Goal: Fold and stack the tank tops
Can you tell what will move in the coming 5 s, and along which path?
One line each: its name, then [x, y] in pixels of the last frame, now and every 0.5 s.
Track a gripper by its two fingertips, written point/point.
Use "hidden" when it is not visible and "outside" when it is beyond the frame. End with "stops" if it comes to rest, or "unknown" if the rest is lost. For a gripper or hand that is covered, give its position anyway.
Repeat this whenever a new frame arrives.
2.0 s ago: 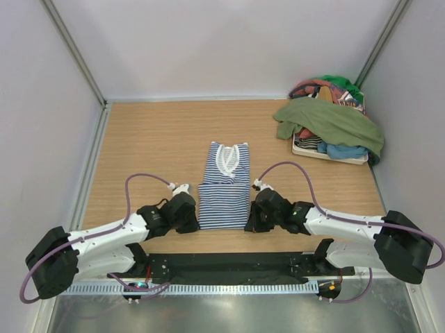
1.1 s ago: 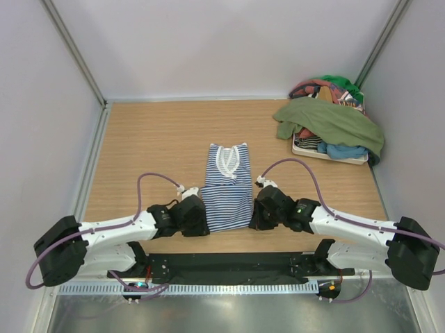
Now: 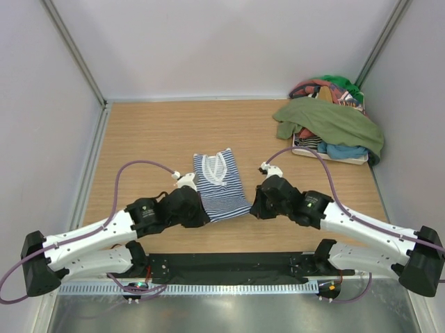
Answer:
blue and white striped tank top: [221, 187] [224, 191] [227, 196] [229, 199] [229, 199] [229, 199] [230, 198] stops
robot's left gripper: [209, 219]/[209, 219] [213, 225]/[213, 225] [215, 235]/[220, 235] [200, 218]/[213, 217] [196, 210]/[207, 209] [203, 207]/[208, 207] [208, 203]/[208, 203] [209, 200]/[210, 200] [210, 202]/[211, 202] [200, 197]/[216, 196] [206, 228]/[221, 229]
robot's right gripper: [251, 211]/[252, 211] [253, 207]/[254, 207] [258, 222]/[263, 221] [252, 210]/[262, 209] [242, 192]/[251, 191] [241, 194]/[245, 194] [243, 189]/[243, 189] [248, 186]/[248, 186] [249, 189]/[249, 189] [246, 183]/[259, 182] [259, 213]/[270, 213]

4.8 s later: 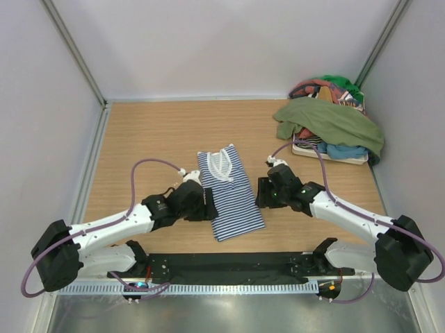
blue and white striped tank top: [230, 195] [230, 195] [230, 193] [229, 192] [229, 190] [225, 177] [222, 171] [229, 177] [240, 188] [237, 179] [230, 170]
robot's left gripper: [202, 213]/[218, 213] [211, 240]/[225, 240] [215, 239]/[223, 239] [220, 239]/[220, 239] [228, 228]/[228, 228] [217, 199]/[217, 199] [218, 186]/[218, 186] [236, 218]/[236, 218] [253, 228]/[253, 228] [241, 196]/[241, 196] [218, 177]/[218, 176]
robot's right gripper: [256, 203]/[268, 202] [258, 225]/[268, 224] [258, 227]/[264, 227] [260, 228]/[260, 228] [260, 207]/[261, 207] [255, 180]/[255, 180] [248, 165]/[248, 165] [263, 185]/[263, 185] [274, 190]/[275, 190] [262, 167]/[263, 167] [240, 149]/[240, 149]

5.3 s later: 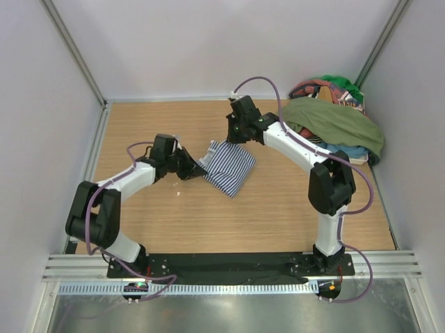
blue and white striped tank top: [226, 166] [217, 160] [216, 159] [213, 163] [212, 165] [192, 164] [166, 163] [140, 161] [132, 161] stops
olive green tank top: [331, 124] [331, 124] [331, 124] [331, 124] [331, 124] [331, 124] [331, 124] [331, 124] [330, 124] [330, 124] [311, 122]
robot's left gripper: [206, 173]/[206, 172] [187, 157]/[189, 153] [180, 161]/[189, 151] [186, 175]/[197, 167] [187, 173]/[195, 167] [193, 166]/[194, 165] [139, 168]/[147, 154] [143, 169]/[159, 152] [167, 181]/[186, 170] [190, 183]/[211, 180] [185, 178]/[209, 177]
robot's right gripper: [229, 141]/[229, 141] [214, 132]/[221, 132] [221, 142]/[235, 143] [228, 161]/[237, 162] [233, 166]/[246, 167] [252, 164]/[264, 167] [260, 160]/[273, 164] [286, 142]/[303, 153] [320, 108]/[333, 126] [329, 118]/[329, 118] [283, 79]/[283, 79]

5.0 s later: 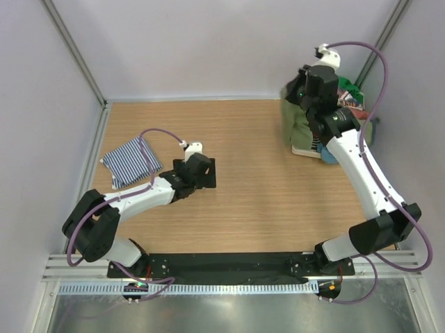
olive green tank top: [318, 121] [239, 129] [232, 177] [231, 178] [230, 178] [229, 176] [240, 176] [247, 183] [248, 183] [246, 183] [228, 180]
robot's left gripper: [188, 178]/[211, 178] [172, 174]/[197, 171] [171, 177]/[195, 173] [168, 180]/[190, 175] [174, 183]/[190, 179] [177, 178]/[191, 175] [194, 179]/[210, 179] [230, 175]/[247, 178] [244, 183]/[256, 187] [242, 178]/[242, 178] [188, 172]/[188, 172]
robot's right gripper: [291, 85]/[291, 85] [288, 99]/[303, 101] [260, 167]/[275, 168] [227, 180]/[239, 176] [217, 185]/[225, 181] [252, 164]/[252, 164] [303, 170]/[303, 170] [329, 173]/[329, 173] [332, 171]/[332, 171] [328, 171]/[328, 171] [294, 171]/[312, 179]

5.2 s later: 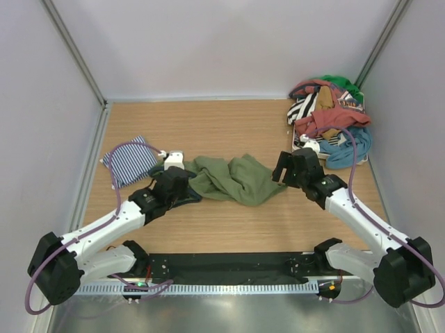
olive green tank top: [221, 180] [218, 179] [219, 169] [217, 167] [216, 166] [216, 163] [216, 162] [216, 162] [214, 172] [221, 172] [218, 174]
robot's left gripper: [183, 184]/[184, 184] [181, 181]/[181, 181] [175, 179]/[175, 179] [173, 179]/[173, 178] [171, 179]/[171, 178] [173, 179]/[173, 179] [174, 180]/[174, 180] [174, 180]/[175, 180] [174, 179]/[174, 179] [172, 179]/[173, 179] [173, 183]/[173, 183]
robot's right gripper: [274, 173]/[294, 178] [252, 191]/[271, 191] [269, 132]/[280, 135] [263, 162]/[281, 166] [257, 165]/[275, 168] [263, 143]/[263, 143] [255, 137]/[267, 140] [253, 154]/[264, 156] [264, 166]/[264, 166] [264, 137]/[266, 138] [257, 159]/[271, 161]

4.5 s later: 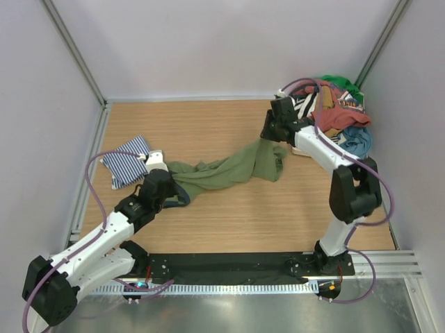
olive green tank top: [222, 172] [218, 175] [217, 176] [219, 177] [215, 181] [222, 187] [219, 196] [207, 203] [208, 204] [213, 206] [224, 181]
robot's left gripper: [172, 180]/[173, 180] [173, 183]/[173, 183] [172, 181]/[173, 181] [178, 194]/[179, 194] [186, 213]/[186, 213] [189, 208]/[189, 208] [180, 200]/[180, 200] [165, 185]/[165, 185] [162, 189]/[162, 189] stops
robot's right gripper: [261, 136]/[266, 137] [256, 160]/[271, 162] [267, 170]/[269, 170] [267, 187]/[283, 191] [245, 157]/[263, 161] [258, 174]/[258, 174] [268, 214]/[268, 214] [233, 240]/[242, 236] [223, 229]/[236, 221] [226, 219]/[242, 211] [258, 151]/[260, 152]

